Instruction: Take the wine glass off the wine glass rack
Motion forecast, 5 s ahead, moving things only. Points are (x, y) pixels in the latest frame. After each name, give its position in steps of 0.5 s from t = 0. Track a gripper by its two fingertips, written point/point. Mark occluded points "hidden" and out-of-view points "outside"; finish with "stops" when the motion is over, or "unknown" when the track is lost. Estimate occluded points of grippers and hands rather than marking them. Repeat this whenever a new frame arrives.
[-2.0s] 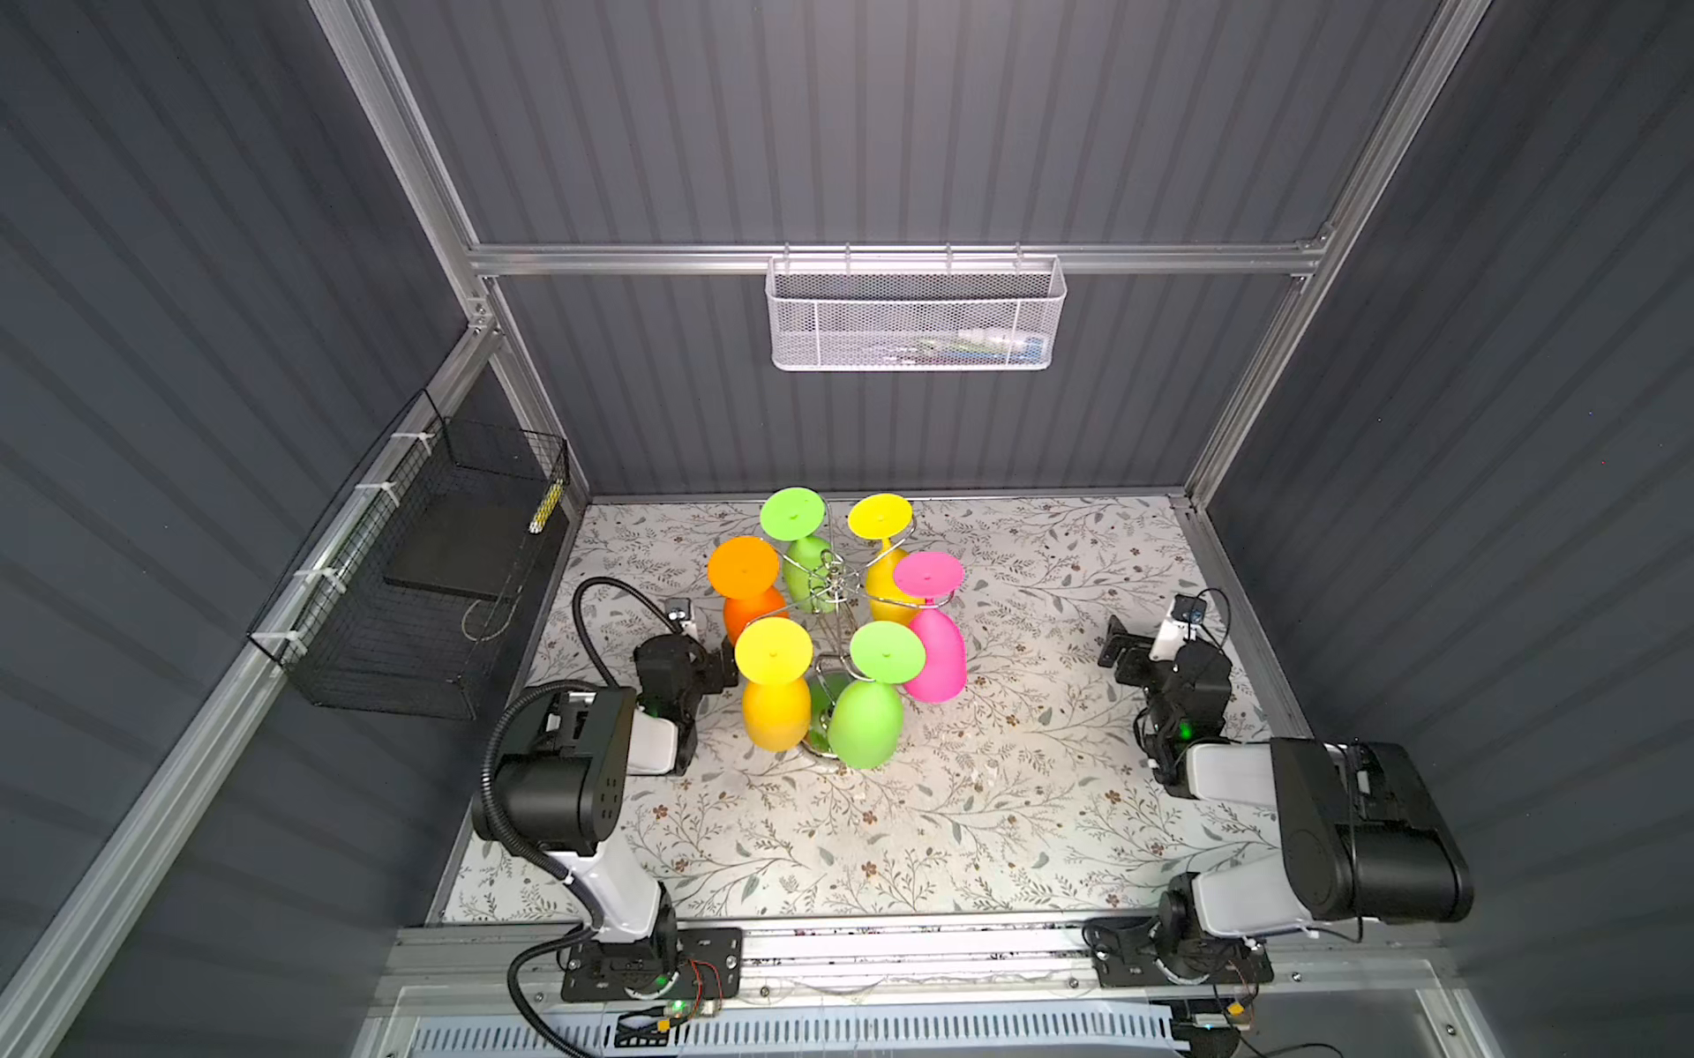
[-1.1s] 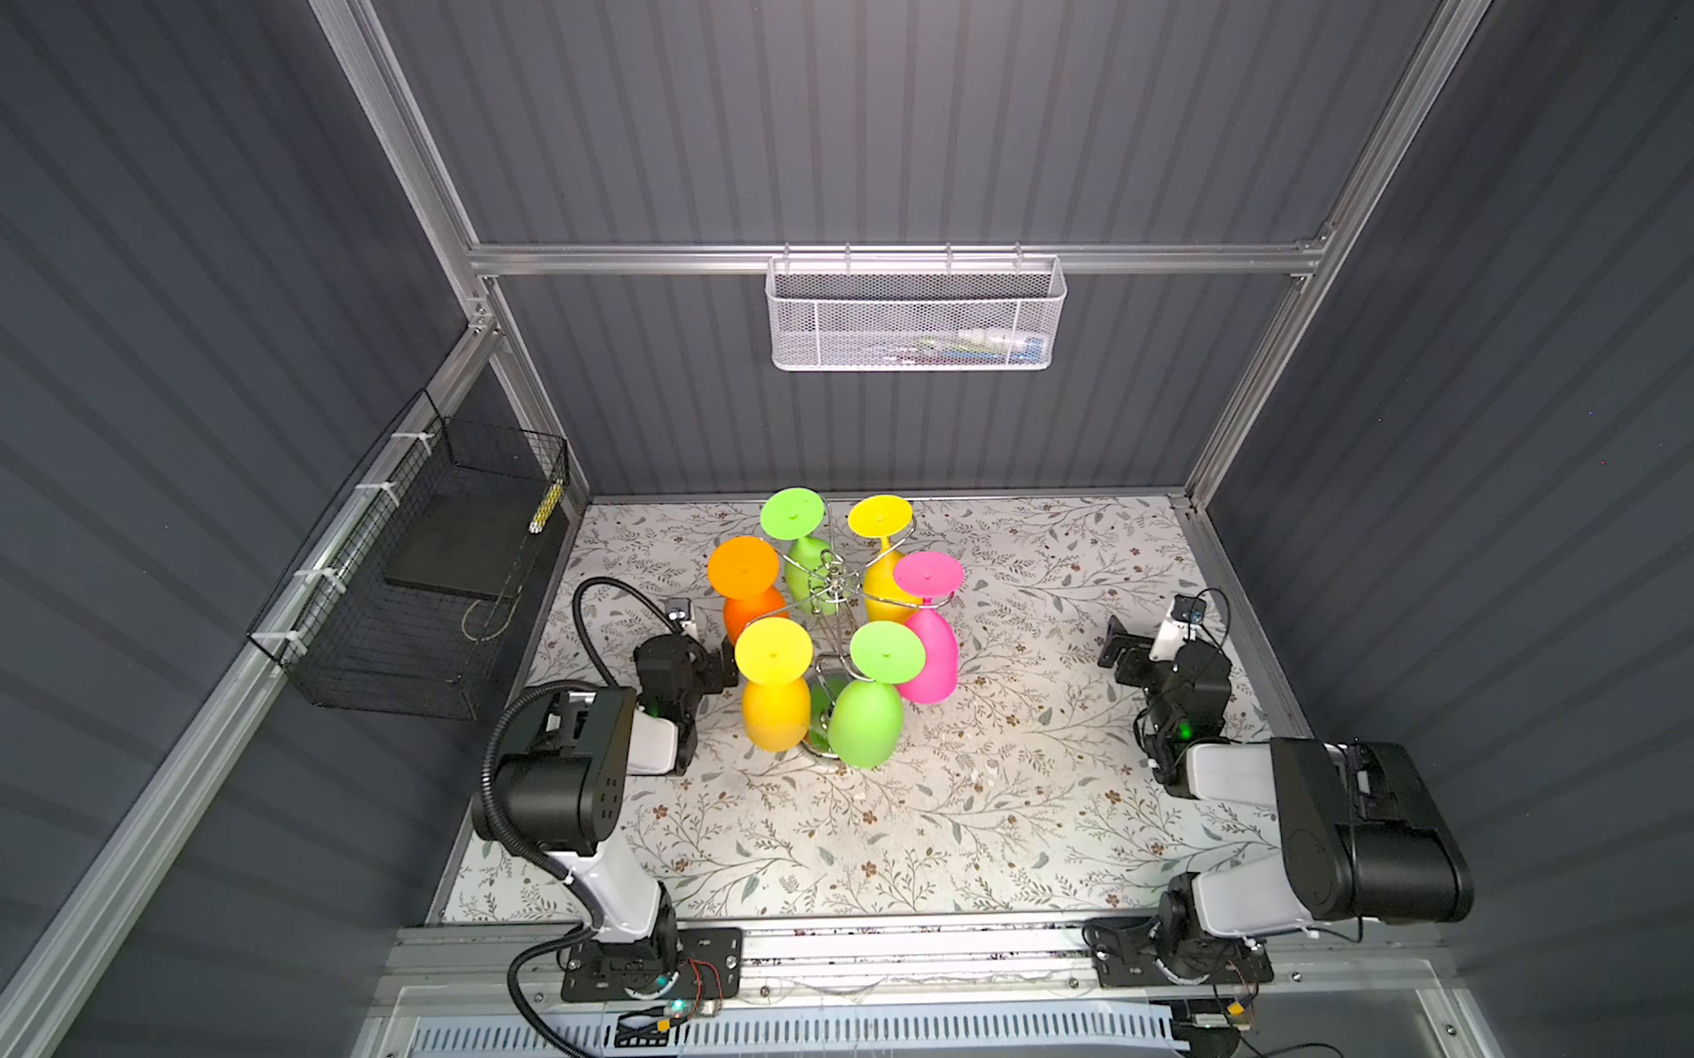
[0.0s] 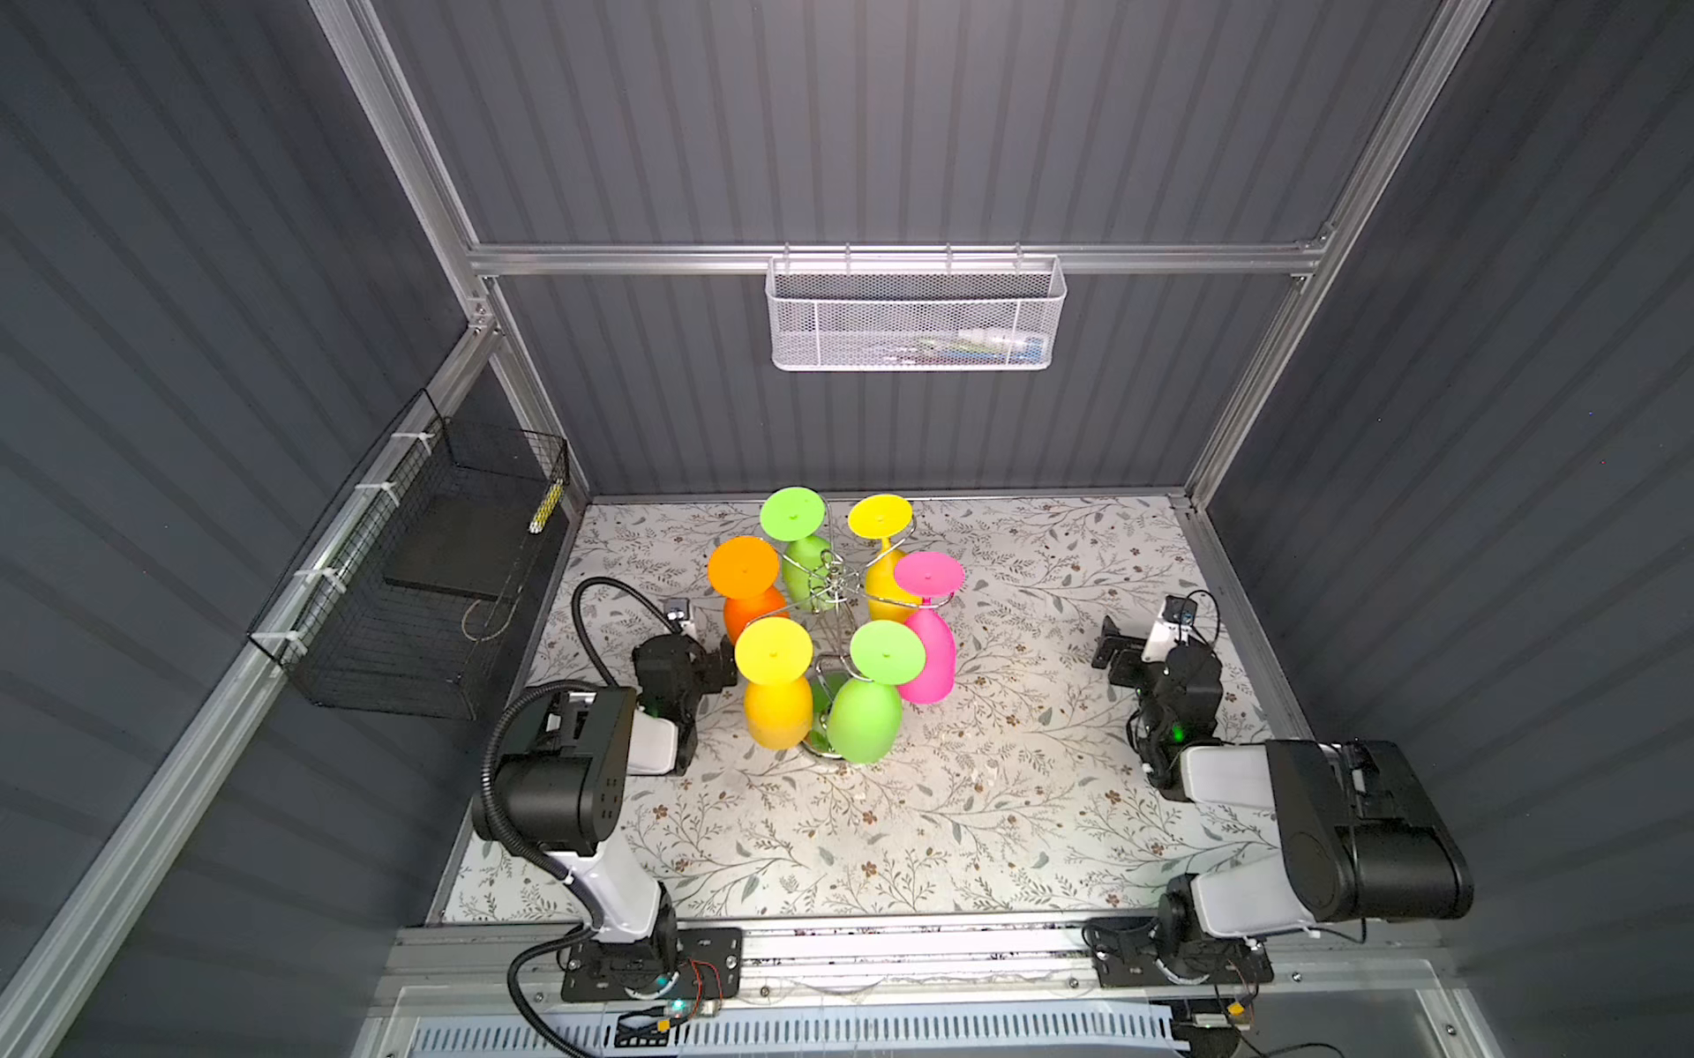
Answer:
green wine glass: (871, 696) (871, 696) (873, 700) (873, 698) (873, 698) (873, 698) (873, 698) (871, 694) (871, 684) (858, 655) (853, 631)
chrome wine glass rack: (834, 653) (834, 653) (834, 653) (834, 653) (834, 653) (834, 653) (834, 653) (834, 652) (836, 640) (830, 614) (829, 594)
pink wine glass: (929, 632) (926, 632) (931, 632) (929, 632) (929, 632) (930, 632) (931, 632) (926, 631) (926, 621) (918, 598) (909, 576)
yellow wine glass: (776, 685) (776, 685) (776, 685) (776, 685) (776, 685) (776, 685) (776, 685) (776, 683) (776, 667) (767, 634) (765, 610)
orange wine glass: (752, 598) (752, 598) (752, 598) (752, 598) (752, 598) (752, 598) (752, 598) (752, 596) (756, 582) (753, 554) (754, 533)
green wine glass: (805, 550) (805, 550) (805, 550) (805, 550) (805, 550) (805, 550) (805, 550) (805, 549) (811, 539) (808, 516) (809, 498)
yellow wine glass: (889, 563) (889, 563) (889, 563) (889, 563) (889, 563) (889, 563) (889, 563) (890, 562) (894, 554) (886, 532) (886, 514)
robot's left gripper: (662, 641)/(724, 639) (639, 642)/(702, 631) (618, 627)/(680, 603) (644, 670)/(691, 640) (708, 729)/(729, 710) (758, 744)/(759, 743) (777, 752)/(778, 751) (789, 748)/(790, 748) (795, 736)/(796, 735) (800, 719)/(800, 719) (794, 694)/(795, 693)
robot's right gripper: (1110, 616)/(1175, 624) (1112, 613)/(1180, 621) (1097, 588)/(1168, 598) (1084, 602)/(1133, 629) (981, 676)/(1021, 695) (947, 725)/(950, 726) (896, 745)/(896, 745) (872, 752)/(872, 752) (859, 750)/(859, 750) (853, 721)/(853, 721) (849, 676)/(849, 676)

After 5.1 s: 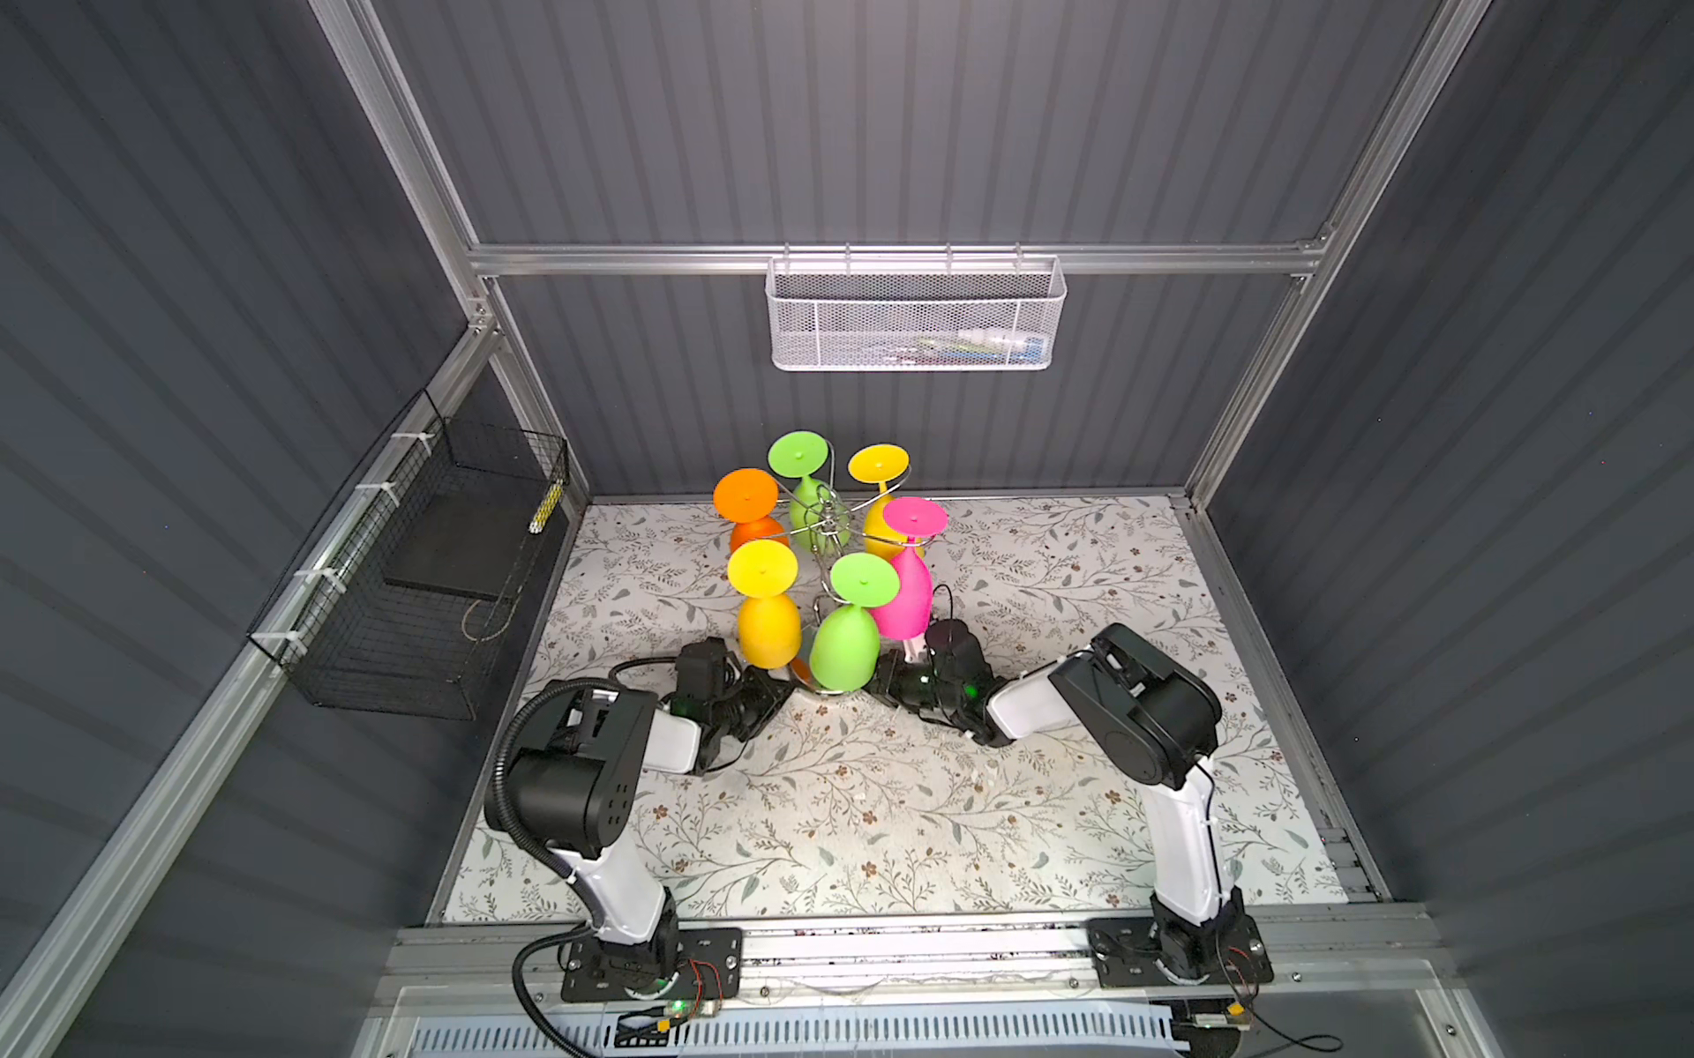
green wine glass: (852, 627) (852, 619) (852, 622) (855, 622) (865, 619) (877, 604) (877, 585) (874, 575) (871, 563) stops
chrome wine glass rack: (829, 590) (839, 582) (839, 582) (842, 582) (850, 582) (859, 569) (862, 555) (862, 545) (860, 536) stops
pink wine glass: (908, 571) (913, 566) (911, 574) (924, 577) (926, 574) (937, 561) (938, 545) (936, 535) (935, 526) stops
yellow wine glass: (765, 606) (770, 592) (770, 592) (773, 590) (781, 592) (798, 575) (799, 558) (799, 546) (799, 534) stops
orange wine glass: (754, 529) (768, 518) (770, 516) (770, 516) (778, 516) (791, 504) (798, 488) (799, 478) (799, 470) stops
green wine glass: (810, 495) (829, 487) (831, 487) (834, 487) (839, 487) (849, 476) (856, 462) (856, 454) (855, 446) stops
yellow wine glass: (887, 510) (903, 510) (903, 513) (905, 510) (911, 508) (922, 497) (924, 481) (923, 473) stops
robot's left gripper: (792, 688)/(793, 687) (792, 664)/(792, 664) (794, 652)/(794, 651) (793, 657)/(794, 656) (802, 661)/(802, 660) (815, 660)/(816, 659) (821, 647)/(822, 646) (825, 633)/(825, 632) (826, 625)/(826, 624) (826, 623)/(826, 622) (805, 643)/(807, 640)
robot's right gripper: (847, 672)/(847, 672) (850, 650)/(850, 650) (854, 635)/(854, 635) (887, 654)/(887, 654) (859, 690)/(859, 690) (864, 678)/(864, 678) (871, 660)/(871, 660) (874, 645)/(874, 645) (876, 635)/(876, 635) (880, 623)/(880, 623) (919, 638)/(926, 644)

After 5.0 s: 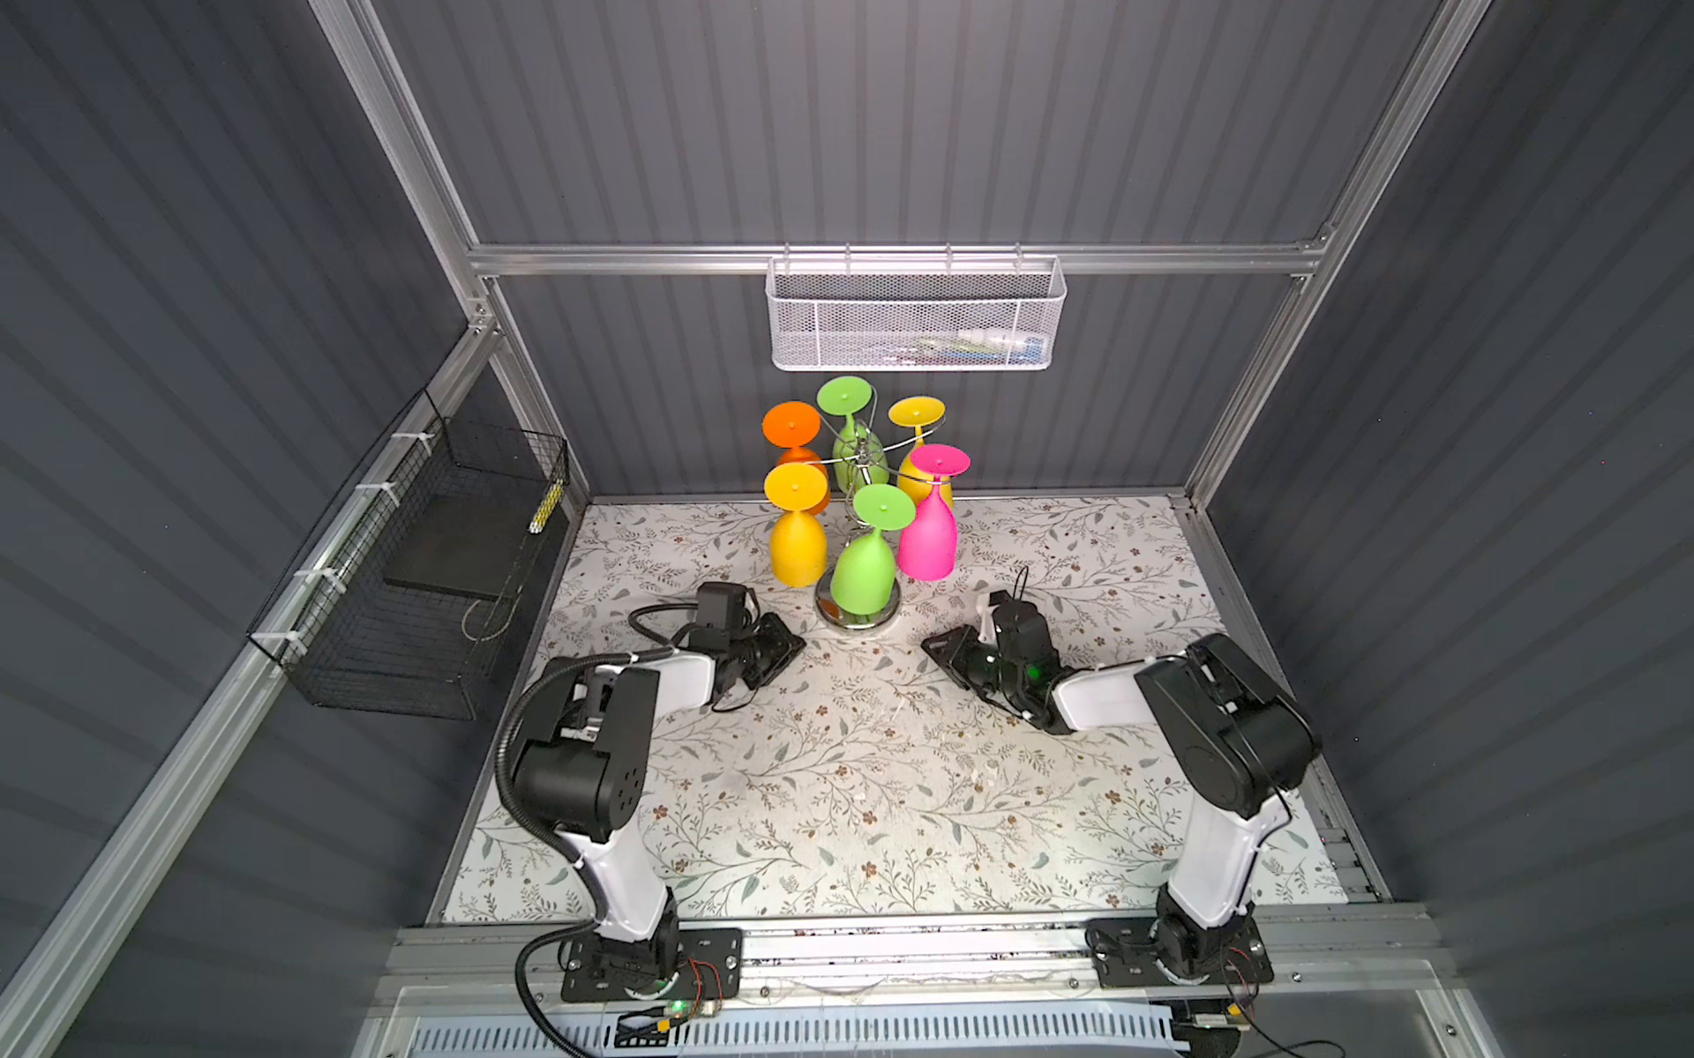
robot's left gripper: (802, 646)/(806, 642) (733, 663)/(770, 641) (710, 542)/(780, 538) (764, 509)/(833, 534) (762, 513)/(830, 545) (761, 522)/(829, 554) (761, 521)/(828, 552) (754, 521)/(822, 551) (739, 518)/(808, 545) stops
robot's right gripper: (923, 639)/(930, 646) (984, 611)/(1001, 627) (1001, 532)/(1017, 549) (945, 528)/(957, 545) (922, 507)/(930, 524) (902, 505)/(907, 519) (905, 496)/(907, 503) (906, 498)/(906, 500) (903, 501)/(904, 501) (882, 497)/(882, 497) (875, 492)/(875, 493)

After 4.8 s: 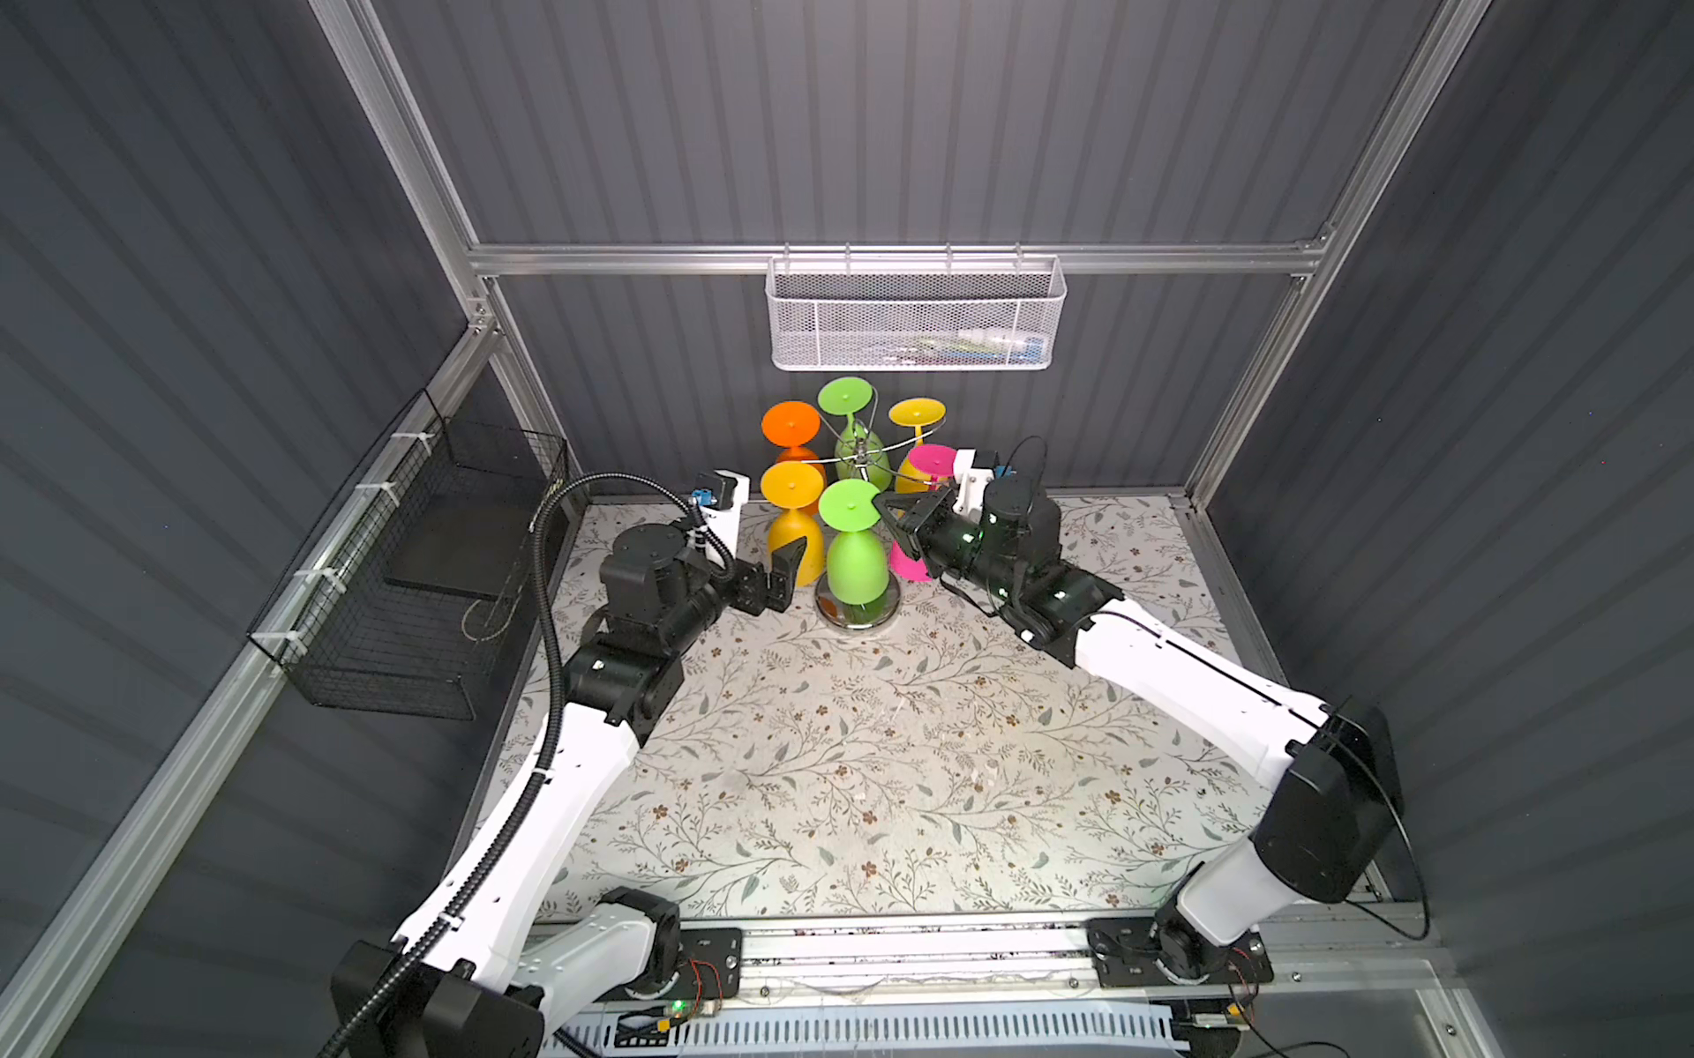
green wine glass: (855, 542) (866, 534) (877, 526) (899, 527) (935, 542) (971, 557) (975, 594) (932, 666) (897, 674) (869, 666) (859, 660)
pink wine glass: (918, 516) (927, 512) (935, 508) (941, 503) (946, 499) stops
robot's left gripper: (733, 517)/(802, 541) (735, 520)/(803, 543) (735, 520)/(803, 543) (736, 521)/(804, 544) (737, 522)/(805, 544) (739, 524)/(808, 544) (713, 560)/(784, 554) (695, 672)/(747, 632) (731, 741)/(767, 692) (786, 741)/(808, 696) (818, 736)/(832, 701)
robot's right gripper: (875, 498)/(875, 498) (881, 484)/(881, 485) (893, 477)/(893, 477) (910, 468)/(910, 469) (923, 467)/(924, 468) (974, 497)/(974, 497) (1014, 587)/(1014, 587) (919, 700)/(919, 700) (859, 747)/(860, 746) (830, 744)/(830, 743) (820, 740)/(820, 739)

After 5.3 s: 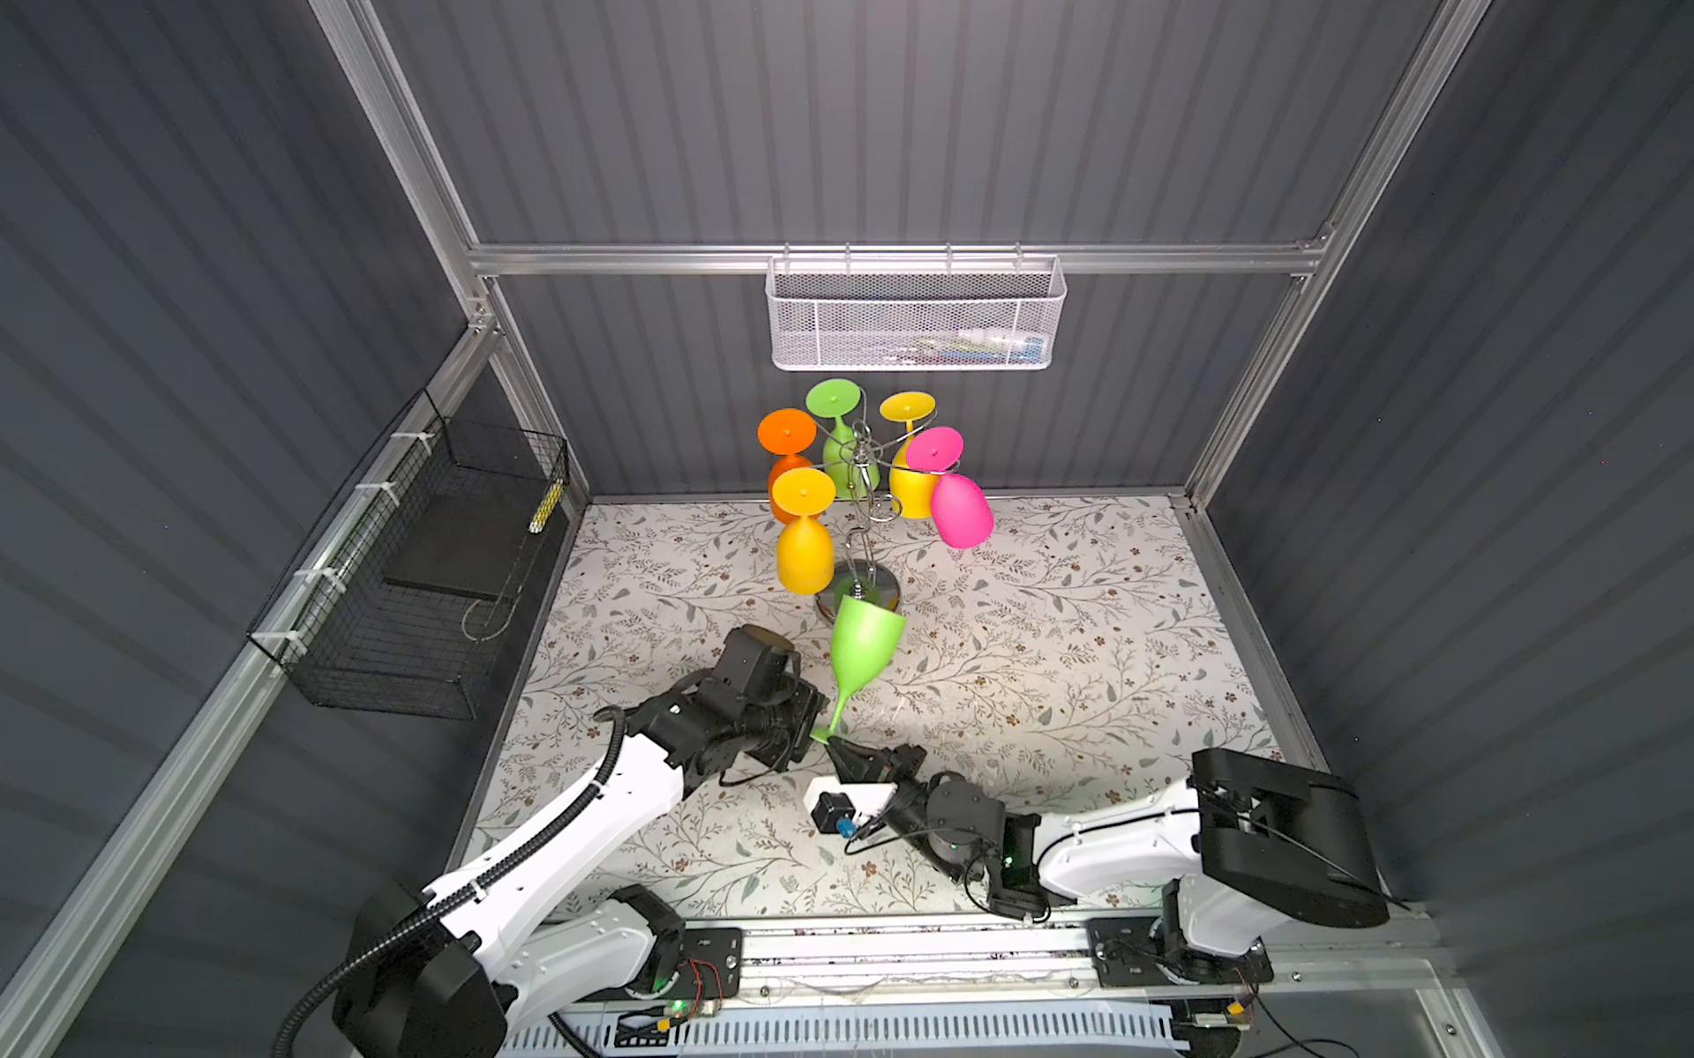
green wine glass: (860, 659) (860, 656) (862, 655) (863, 662) (861, 665) (858, 661) (864, 657) (870, 653) (875, 649) (879, 645) (918, 624)
robot's left gripper: (816, 729)/(827, 701) (813, 721)/(820, 702) (814, 718)/(815, 716) (811, 720)/(812, 718) (820, 709)/(820, 707) (817, 701)/(818, 699) (850, 681)/(850, 679) (857, 665)/(857, 664) (854, 656)/(854, 655) (840, 655)/(842, 651) (804, 660)/(837, 629)
robot's right gripper: (821, 738)/(821, 737) (819, 735)/(819, 734) (818, 735)/(818, 735) (813, 742)/(823, 723) (833, 753)/(861, 701) (885, 712)/(919, 662) (886, 634)/(919, 606) (870, 653)/(899, 628) (856, 662)/(870, 648) (859, 653)/(859, 653) (927, 627)/(928, 627)

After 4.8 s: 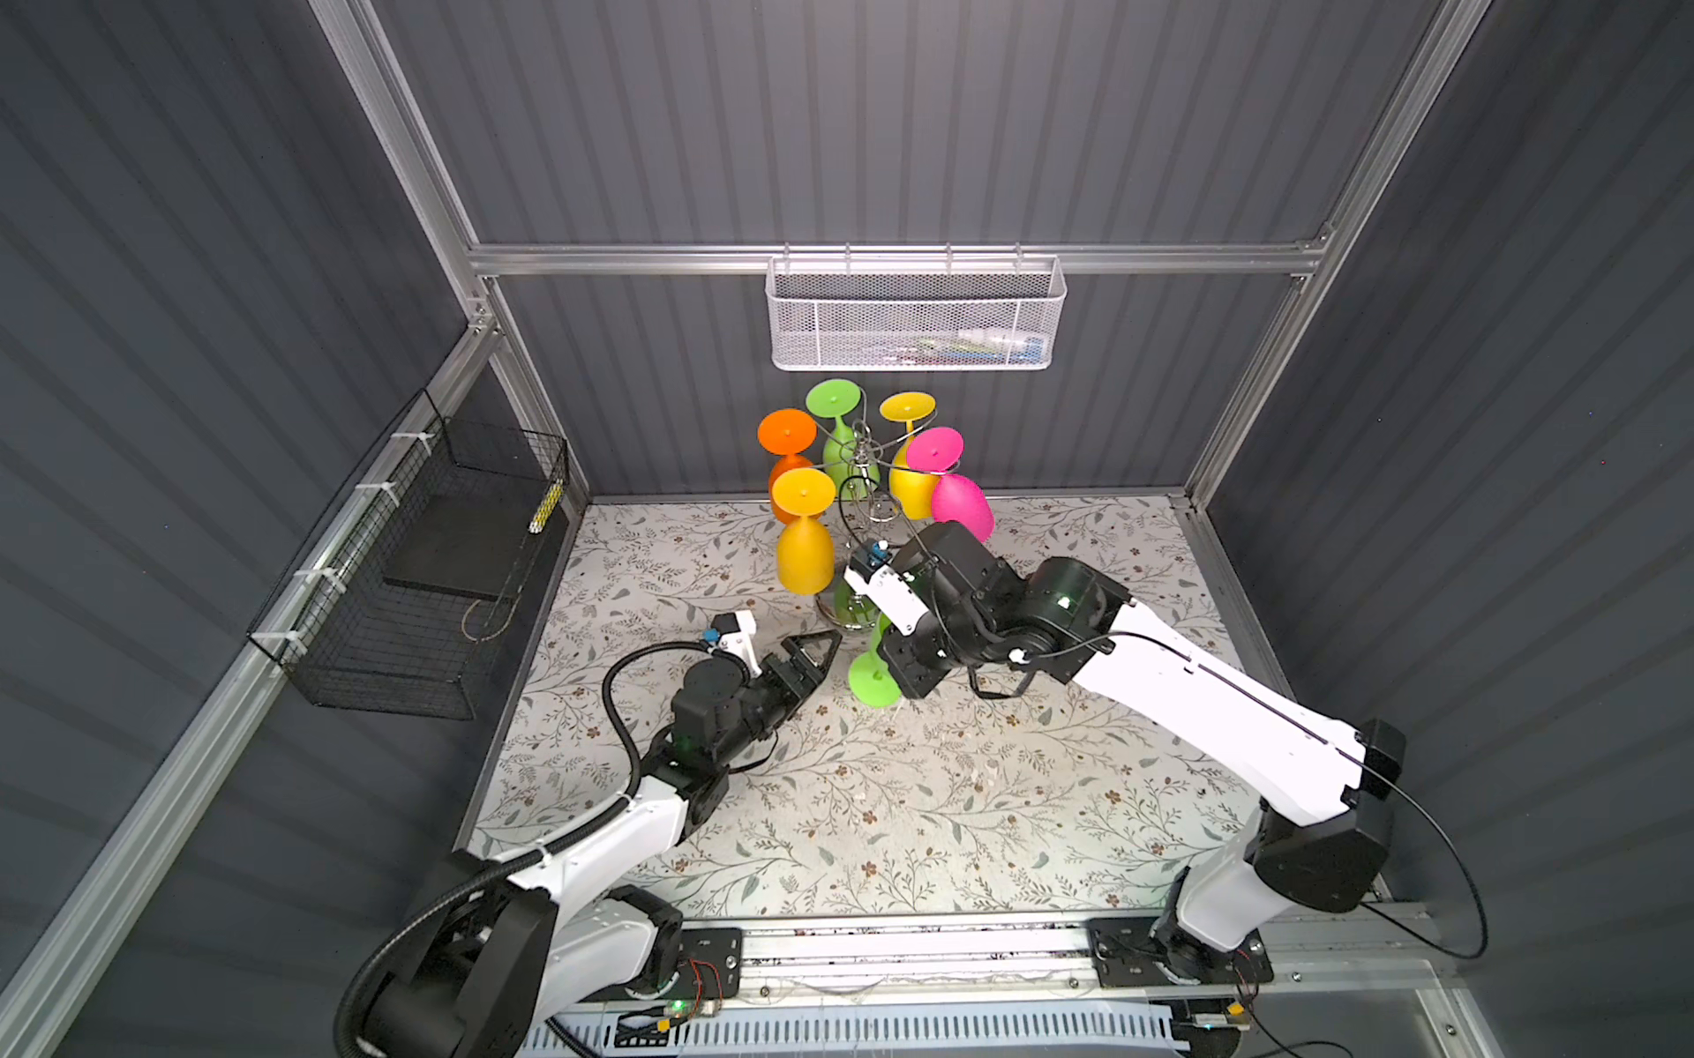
green wine glass: (881, 643) (973, 596) (1064, 550) (1053, 537) (1038, 540) (1027, 534) (1022, 526) (1024, 524) (1020, 519) stops
robot's left gripper: (816, 664)/(839, 635) (777, 661)/(826, 635) (744, 603)/(811, 594) (723, 571)/(799, 581) (702, 587)/(779, 604) (698, 586)/(776, 602) (696, 586)/(773, 602) (694, 586)/(771, 601) (694, 587)/(770, 601) (693, 587)/(770, 601) (676, 588)/(750, 592)
robot's right gripper: (880, 650)/(880, 650) (1000, 588)/(1001, 588) (1051, 525)/(1052, 525) (1036, 504)/(1036, 504) (1022, 509)/(1022, 509) (1013, 505)/(1014, 505) (1012, 496)/(1015, 496) (1008, 504)/(1014, 503) (1000, 498)/(1023, 494) (1004, 478)/(1036, 474) (1035, 457)/(1073, 458)

